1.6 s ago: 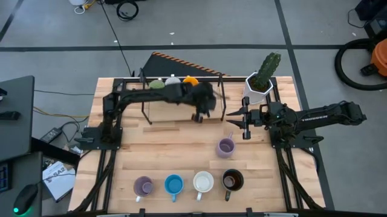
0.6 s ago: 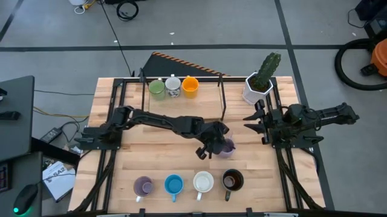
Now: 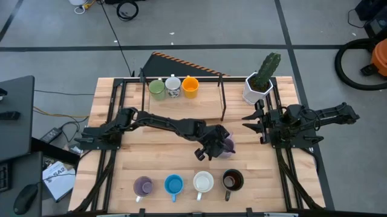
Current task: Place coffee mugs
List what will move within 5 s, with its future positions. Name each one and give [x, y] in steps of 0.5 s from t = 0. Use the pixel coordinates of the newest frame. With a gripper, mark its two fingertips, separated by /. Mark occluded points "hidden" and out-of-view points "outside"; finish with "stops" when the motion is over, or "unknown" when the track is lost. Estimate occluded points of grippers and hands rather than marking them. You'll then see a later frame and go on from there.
lavender ribbed mug: [226, 147] [222, 143] [218, 140] [215, 115] [212, 96] [209, 99] [207, 101] [208, 101] [208, 101] [207, 96] [207, 96]
robot's left gripper: [223, 149]/[219, 152] [220, 148]/[217, 150] [211, 144]/[210, 144] [206, 113]/[206, 114] [207, 102]/[206, 103] [206, 107]/[205, 108] [204, 105]/[203, 106] [206, 102]/[204, 105] [207, 98]/[205, 101] stops

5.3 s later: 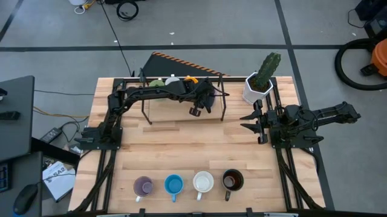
plain white mug: [203, 183] [203, 183] [203, 183] [203, 183] [203, 183] [203, 183] [203, 183] [203, 183] [203, 182] [202, 179] [194, 161]
robot's left gripper: [208, 96]/[206, 101] [210, 93]/[209, 100] [210, 91]/[208, 99] [208, 88]/[207, 96] [210, 86]/[209, 94] [210, 123]/[207, 131] [202, 156]/[200, 165] [203, 164]/[202, 173] [202, 168]/[202, 174] [201, 168]/[201, 172] [196, 153]/[196, 154]

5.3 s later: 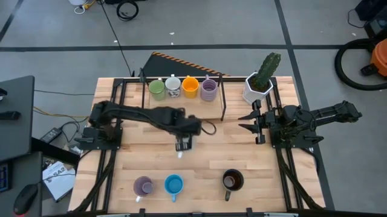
plain white mug: [185, 140] [171, 125] [162, 112] [158, 106] stops
blue mug: [174, 185] [174, 185] [174, 185] [174, 185] [174, 185] [174, 185] [174, 185] [174, 185] [174, 185] [174, 183] [174, 171]
robot's left gripper: [186, 132]/[186, 133] [168, 115]/[168, 115] [160, 104]/[160, 105] [155, 97]/[156, 97] [154, 97]/[155, 99] [154, 89]/[156, 93] [172, 120]/[173, 125] [172, 161]/[173, 166] [170, 169]/[172, 174] [172, 173]/[173, 178] [172, 173]/[172, 174]

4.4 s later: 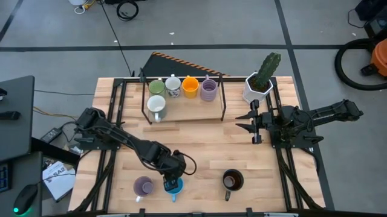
blue mug: [174, 185] [174, 174] [175, 162] [175, 145] [175, 126] [175, 108] [175, 106] [175, 105] hidden [175, 105] [175, 105]
robot's left gripper: [172, 173]/[174, 178] [172, 174]/[172, 176] [173, 158]/[173, 159] [182, 124]/[183, 125] [177, 105]/[177, 105] [176, 100]/[176, 101] [175, 98]/[175, 100] [177, 94]/[177, 98] [176, 135]/[176, 139] [159, 168]/[157, 173] [151, 176]/[149, 181]

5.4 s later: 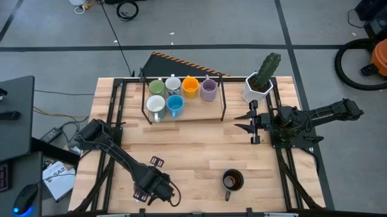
purple mug with white handle: [143, 187] [150, 183] [183, 145] [193, 112] [194, 109] [194, 107] [195, 104] [197, 101] stops
robot's left gripper: [151, 176]/[149, 181] [155, 175]/[155, 175] [185, 138]/[185, 138] [194, 104]/[194, 104] [195, 97]/[195, 97] [195, 97]/[195, 97] [195, 93]/[194, 95] [197, 92]/[196, 95] [201, 92]/[200, 95] [199, 101]/[198, 104] [200, 104]/[199, 108]

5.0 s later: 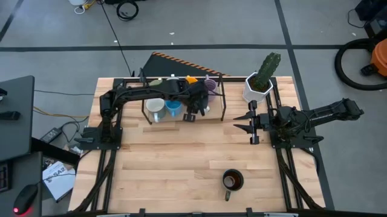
robot's left gripper: [200, 104]/[199, 108] [198, 103]/[197, 109] [196, 106]/[196, 107] [192, 108]/[192, 108] [187, 107]/[187, 107] [188, 104]/[186, 106] [195, 99]/[192, 103] [205, 102]/[205, 107] [207, 109]/[207, 114] [203, 109]/[203, 114] [199, 112]/[199, 117]

